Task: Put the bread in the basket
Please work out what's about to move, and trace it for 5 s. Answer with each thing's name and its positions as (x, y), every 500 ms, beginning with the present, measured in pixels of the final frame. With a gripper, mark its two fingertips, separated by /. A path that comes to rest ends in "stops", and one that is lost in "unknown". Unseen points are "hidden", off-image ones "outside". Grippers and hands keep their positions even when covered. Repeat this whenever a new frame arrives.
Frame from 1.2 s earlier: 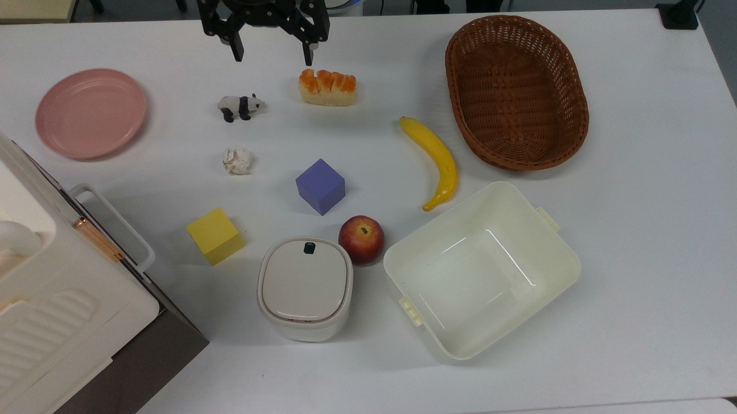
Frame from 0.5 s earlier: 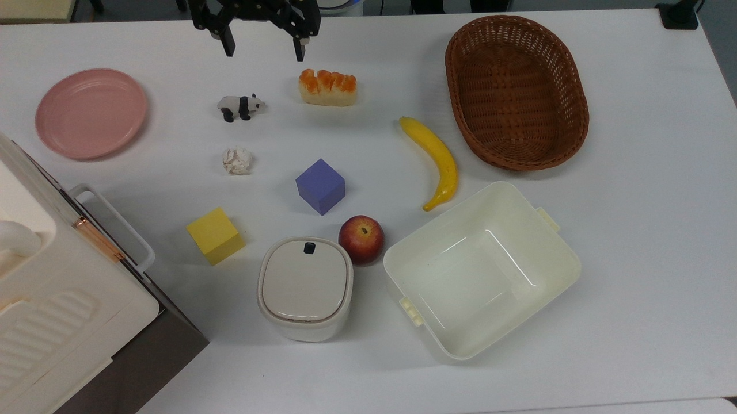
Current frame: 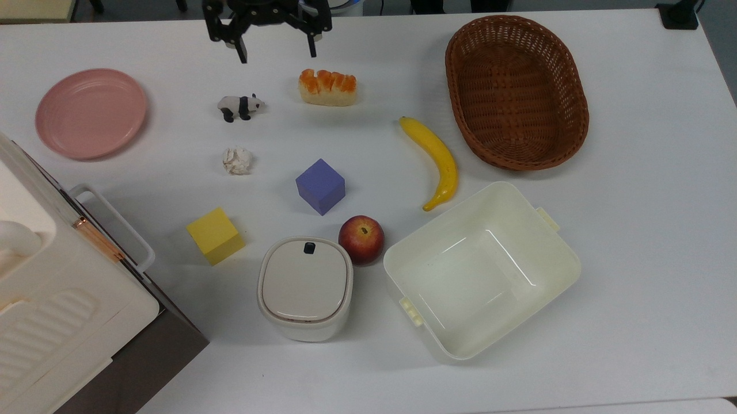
gripper: (245, 58)/(308, 52) (276, 65)/(316, 34) (284, 72)/(302, 31) (291, 99)/(305, 61) (307, 92)/(320, 54) (327, 89)/(338, 50) (332, 92)/(341, 53) (330, 99)/(340, 59) (323, 108)/(335, 69) (318, 115)/(333, 77) (318, 115)/(333, 77)

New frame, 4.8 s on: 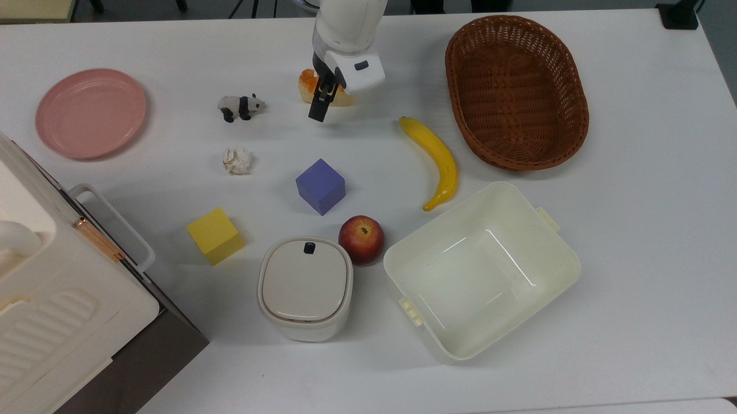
golden bread loaf: (328, 89) (328, 89) (328, 89) (328, 89) (327, 90) (330, 95) (380, 75) (456, 71) (504, 77) (504, 86) (477, 102)
gripper: (318, 115)/(333, 77) (319, 110)/(333, 72) (323, 97)/(336, 61) (321, 103)/(331, 69) (322, 95)/(325, 84) (323, 98)/(326, 92) (371, 75)/(375, 72) (447, 70)/(452, 67) (502, 77)/(506, 75) (493, 88)/(515, 75) (478, 90)/(516, 72)

